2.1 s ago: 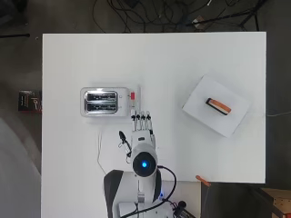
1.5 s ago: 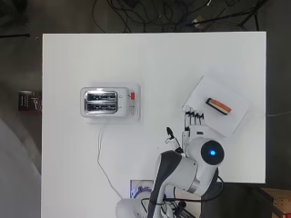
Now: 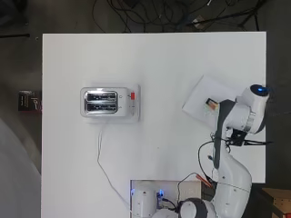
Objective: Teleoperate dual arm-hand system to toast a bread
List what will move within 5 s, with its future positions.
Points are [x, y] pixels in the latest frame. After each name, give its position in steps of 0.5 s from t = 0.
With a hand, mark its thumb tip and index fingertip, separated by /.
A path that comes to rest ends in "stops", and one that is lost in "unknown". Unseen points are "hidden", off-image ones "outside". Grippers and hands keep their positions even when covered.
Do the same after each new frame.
slice of bread: [220, 107] [198, 97] [121, 94] [98, 92] [104, 90] [103, 91] [103, 93] [102, 93] [100, 96] [98, 95] [105, 86]
five-fingered robot hand: [220, 112]/[225, 105] [202, 104]/[205, 97] [128, 100]/[127, 91] [106, 96]/[104, 89] [111, 94]/[110, 86] [110, 95]/[109, 87] [109, 96]/[109, 88] [108, 97]/[109, 89] [107, 99]/[105, 91] [106, 97]/[104, 90] [112, 90]/[109, 82]

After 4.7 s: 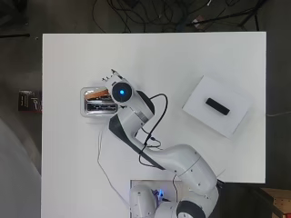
slice of bread: [97, 94] [110, 81] [106, 82] [100, 85] [100, 98] [101, 98] [101, 99] [99, 97] stops
five-fingered robot hand: [106, 97]/[104, 89] [116, 85]/[112, 77] [111, 87]/[108, 79] [104, 89]/[101, 81] [106, 102]/[102, 93] [107, 103]/[103, 94] [106, 104]/[102, 92] [102, 106]/[97, 80] [111, 102]/[113, 79] [121, 98]/[129, 77] [128, 94]/[141, 75]

